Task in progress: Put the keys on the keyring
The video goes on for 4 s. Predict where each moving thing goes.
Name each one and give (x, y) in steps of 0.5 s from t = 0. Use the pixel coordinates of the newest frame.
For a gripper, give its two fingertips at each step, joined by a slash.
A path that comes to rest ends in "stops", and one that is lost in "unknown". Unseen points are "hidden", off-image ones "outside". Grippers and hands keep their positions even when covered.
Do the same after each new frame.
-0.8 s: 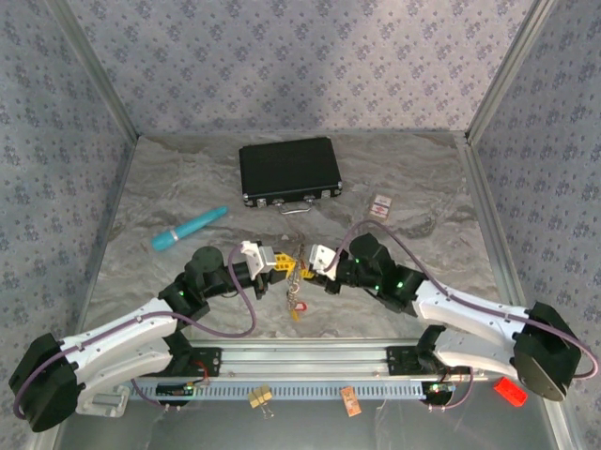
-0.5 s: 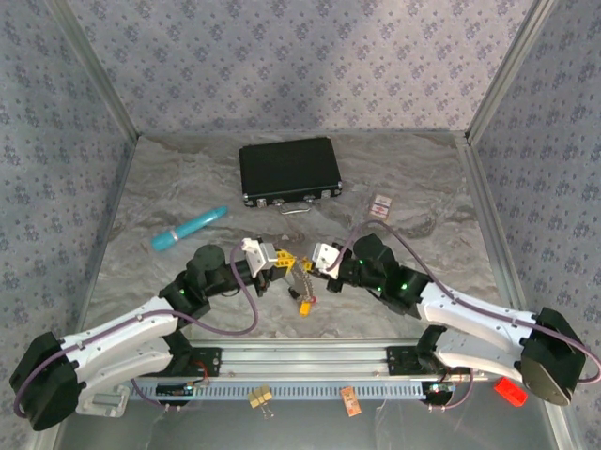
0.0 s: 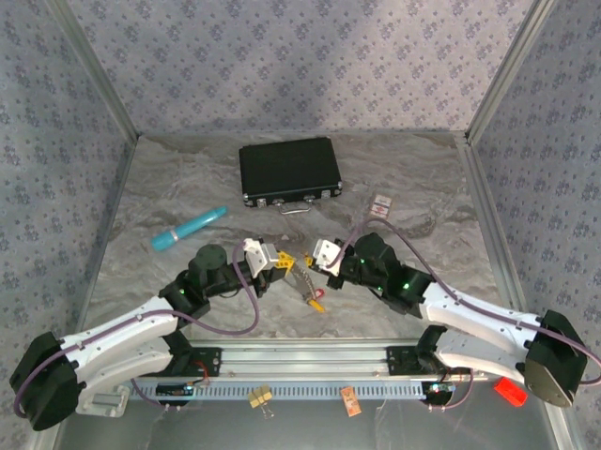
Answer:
metal keyring plate with tagged keys: (303, 280) (302, 271) (276, 270) (264, 272) (293, 275) (303, 278) stops
robot's left gripper: (293, 261)/(293, 261) (287, 248)/(296, 266) (221, 218)/(256, 233) (182, 225)/(218, 222) (190, 227)/(226, 224) (180, 225)/(217, 222) (158, 233)/(194, 227) (167, 229)/(200, 225) (164, 219)/(196, 214)
robot's right gripper: (306, 257)/(306, 257) (309, 255)/(309, 255) (291, 250)/(291, 250) (287, 248)/(287, 248) (340, 273)/(340, 273) (351, 264)/(357, 252) (409, 233)/(425, 233) (408, 218)/(423, 218) (406, 216)/(423, 216)

